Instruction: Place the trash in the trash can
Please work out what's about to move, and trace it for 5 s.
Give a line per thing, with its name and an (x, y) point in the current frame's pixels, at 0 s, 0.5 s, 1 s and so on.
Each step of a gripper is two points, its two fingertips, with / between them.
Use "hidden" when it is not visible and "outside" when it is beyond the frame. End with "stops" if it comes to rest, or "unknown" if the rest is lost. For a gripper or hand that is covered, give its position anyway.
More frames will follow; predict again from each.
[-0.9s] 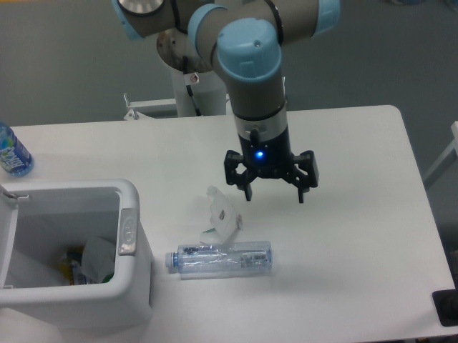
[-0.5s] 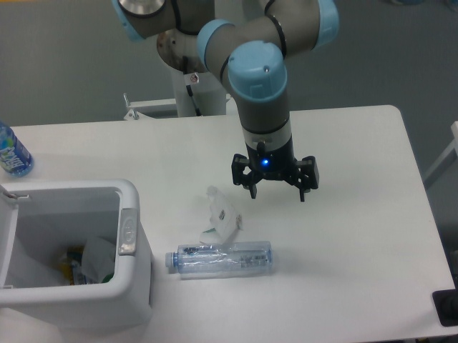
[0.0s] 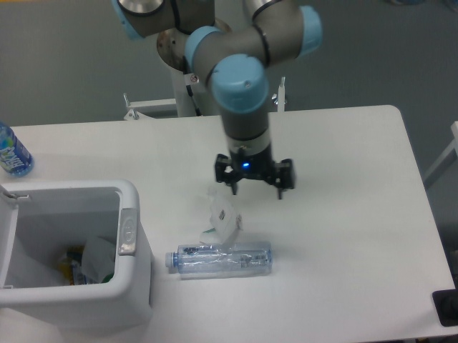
crumpled white wrapper: (223, 217) (223, 217) (222, 216) (218, 214) (206, 213) (162, 213) (116, 235) (85, 259) (75, 269) stops
gripper: (281, 193)/(239, 189) (237, 206)/(199, 197) (236, 222)/(211, 216) (227, 215)/(227, 215) (226, 191)/(226, 191) (230, 183)/(230, 183) (75, 188)/(75, 188) (122, 197)/(56, 183) (244, 205)/(186, 210) (279, 222)/(243, 201) (282, 261)/(256, 233)

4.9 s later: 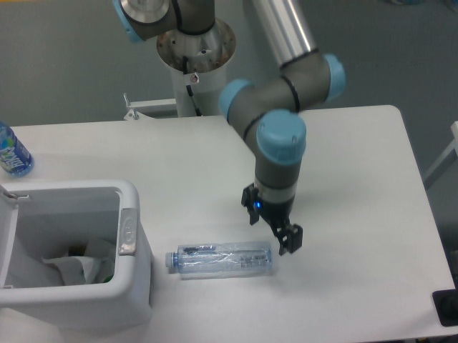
clear plastic bottle: (220, 259) (220, 259) (220, 259) (221, 261) (223, 264) (233, 282) (251, 296) (186, 292) (65, 279) (80, 251) (64, 244)
gripper: (280, 250)/(254, 222) (278, 271)/(254, 242) (256, 275)/(235, 244) (248, 273)/(228, 242) (244, 267)/(229, 245) (253, 267)/(238, 246) (282, 290)/(247, 279) (247, 280)/(202, 274) (85, 264)/(40, 252) (79, 252)/(18, 234) (193, 246)/(130, 239)

